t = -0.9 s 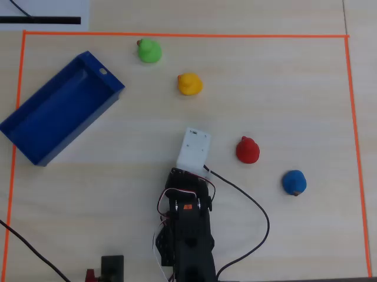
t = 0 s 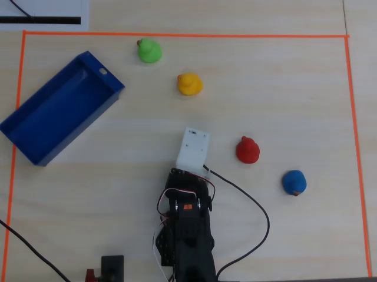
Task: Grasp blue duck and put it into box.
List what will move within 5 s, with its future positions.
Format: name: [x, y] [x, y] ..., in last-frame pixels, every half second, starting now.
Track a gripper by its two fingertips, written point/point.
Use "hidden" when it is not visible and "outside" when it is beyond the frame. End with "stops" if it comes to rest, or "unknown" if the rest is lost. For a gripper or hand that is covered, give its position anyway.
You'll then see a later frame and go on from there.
gripper: [183, 174]/[183, 174] [185, 173]/[185, 173] [251, 131]/[235, 115] [326, 162]/[308, 139] [312, 179]/[295, 158] [313, 181]/[297, 160] [306, 191]/[290, 171] [302, 193]/[287, 173] [299, 194]/[294, 188] [276, 139]/[273, 134] [119, 117]/[114, 114]

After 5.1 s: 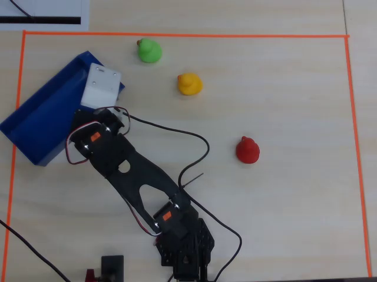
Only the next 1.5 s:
blue duck: hidden hidden [48, 128] [40, 130]
gripper: [93, 123]/[87, 121] [74, 106]/[58, 101] [134, 103]/[129, 101] [178, 154]/[178, 154]

